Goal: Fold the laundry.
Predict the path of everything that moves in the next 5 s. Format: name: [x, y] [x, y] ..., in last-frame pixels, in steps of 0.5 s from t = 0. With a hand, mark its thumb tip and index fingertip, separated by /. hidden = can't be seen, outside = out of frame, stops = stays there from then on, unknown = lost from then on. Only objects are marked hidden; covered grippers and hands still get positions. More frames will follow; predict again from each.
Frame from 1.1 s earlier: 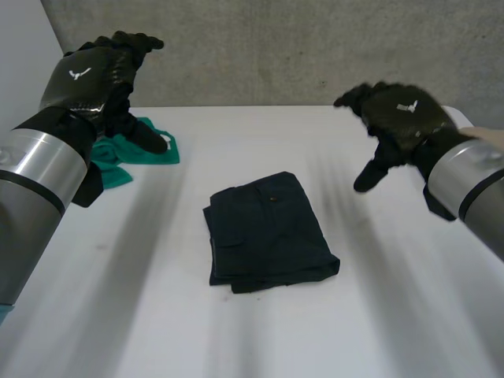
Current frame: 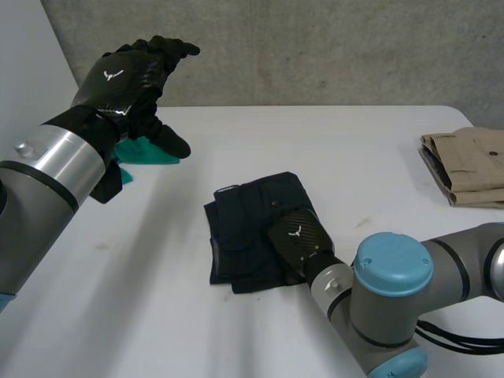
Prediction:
folded dark shorts: [269, 234] [277, 222] [326, 199] [381, 189] [381, 190] [387, 183] [418, 108] [469, 140] [470, 145] [471, 150] [472, 154]
left robot hand: [187, 154]/[198, 51] [185, 153]/[196, 51] [181, 152]/[190, 51] [177, 151]/[186, 51] [178, 154]/[187, 54] [178, 153]/[186, 54] [172, 149]/[179, 49] [177, 154]/[185, 54] [136, 161]/[145, 75] [94, 168]/[104, 96] [61, 171]/[71, 115]
right robot hand: [272, 258]/[257, 219] [283, 239]/[268, 201] [340, 213]/[323, 173] [399, 211]/[376, 167] [405, 238]/[376, 185] [396, 209]/[379, 174] [443, 96]/[432, 57] [499, 146]/[497, 113] [438, 173]/[429, 125] [377, 200]/[361, 137] [332, 224]/[311, 149]

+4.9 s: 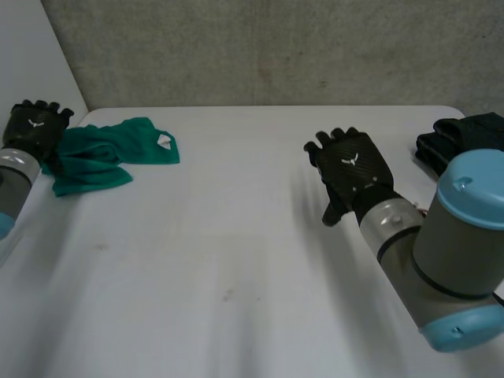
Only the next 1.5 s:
green towel: [109, 154] [100, 150] [153, 179] [204, 224]
left robot hand: [61, 173]/[72, 113] [60, 162]/[69, 123] [152, 183]/[163, 142] [177, 194]/[193, 130]
right robot hand: [328, 221]/[307, 146] [349, 235]/[327, 160] [372, 218]/[352, 140] [360, 227]/[336, 151]

